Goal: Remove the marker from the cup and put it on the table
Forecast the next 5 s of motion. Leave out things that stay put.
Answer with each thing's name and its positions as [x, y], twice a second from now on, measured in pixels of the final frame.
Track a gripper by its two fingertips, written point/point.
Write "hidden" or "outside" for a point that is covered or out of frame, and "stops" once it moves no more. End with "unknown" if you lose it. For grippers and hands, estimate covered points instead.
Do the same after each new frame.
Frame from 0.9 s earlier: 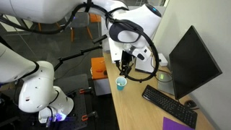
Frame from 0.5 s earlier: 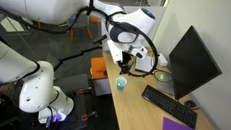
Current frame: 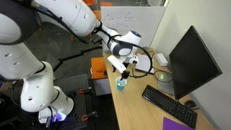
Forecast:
gripper: [122, 79]/[114, 72] [119, 83]/[116, 81] [121, 83]/[119, 81] [123, 83]/[119, 81] [122, 84]/[119, 81] [122, 85]/[119, 82] [121, 84]/[120, 83] [121, 83]/[120, 83] [121, 86]/[118, 84] stops

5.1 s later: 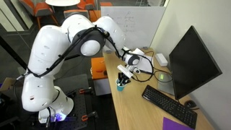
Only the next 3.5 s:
yellow marker: [120, 86] [120, 84] [121, 77] [119, 68] [118, 66] [120, 70] stops
gripper: [121, 86]/[119, 84] [120, 84]/[119, 82] [122, 77]/[120, 76] [120, 67]/[118, 66] [117, 66]/[116, 65] [120, 70]/[119, 69] [123, 71]/[120, 69] [124, 73]/[119, 67]

